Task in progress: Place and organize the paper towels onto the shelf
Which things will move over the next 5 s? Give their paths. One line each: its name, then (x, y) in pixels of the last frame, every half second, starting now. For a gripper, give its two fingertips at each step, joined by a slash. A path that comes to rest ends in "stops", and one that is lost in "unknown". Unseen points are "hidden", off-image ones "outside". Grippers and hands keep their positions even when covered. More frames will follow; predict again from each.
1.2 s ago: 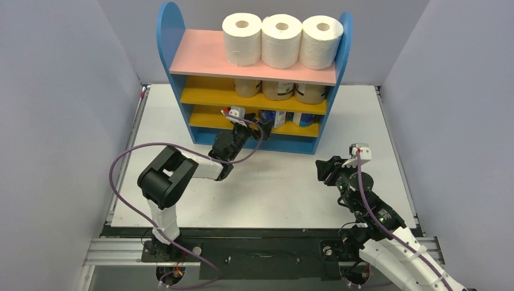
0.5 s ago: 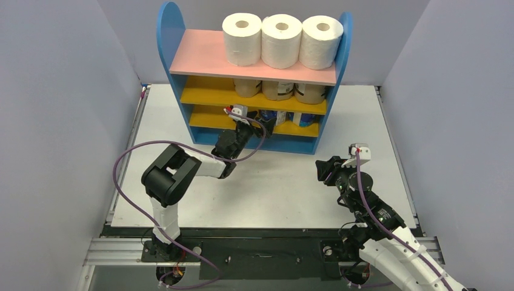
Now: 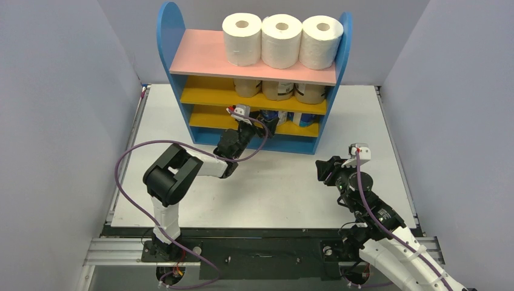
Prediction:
robot's left gripper: (259, 112)/(278, 118) (260, 112)/(279, 118) (260, 112)/(279, 118) (256, 115)/(275, 119) (250, 128)/(271, 128) (202, 152)/(225, 142) (156, 169)/(179, 153) (151, 172)/(174, 159) (148, 163)/(171, 150) (146, 166)/(168, 152) (157, 154)/(179, 147)
robot's right gripper: (317, 161)/(326, 161) (317, 161)/(327, 161) (318, 161)/(327, 161) (317, 161)/(328, 161) (314, 158)/(333, 163) (322, 153)/(341, 161) (347, 144)/(368, 161) (369, 150)/(387, 168) (366, 158)/(385, 174) (361, 150)/(381, 165) (354, 144)/(375, 156)

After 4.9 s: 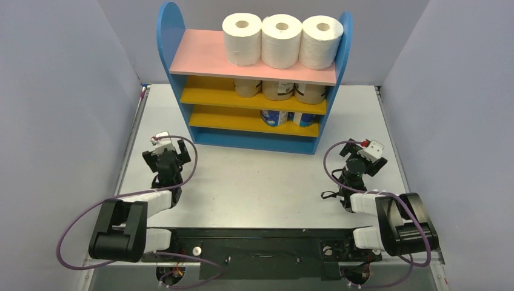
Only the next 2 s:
robot's left gripper: (157, 155)/(179, 148) (165, 151)/(187, 147) stops

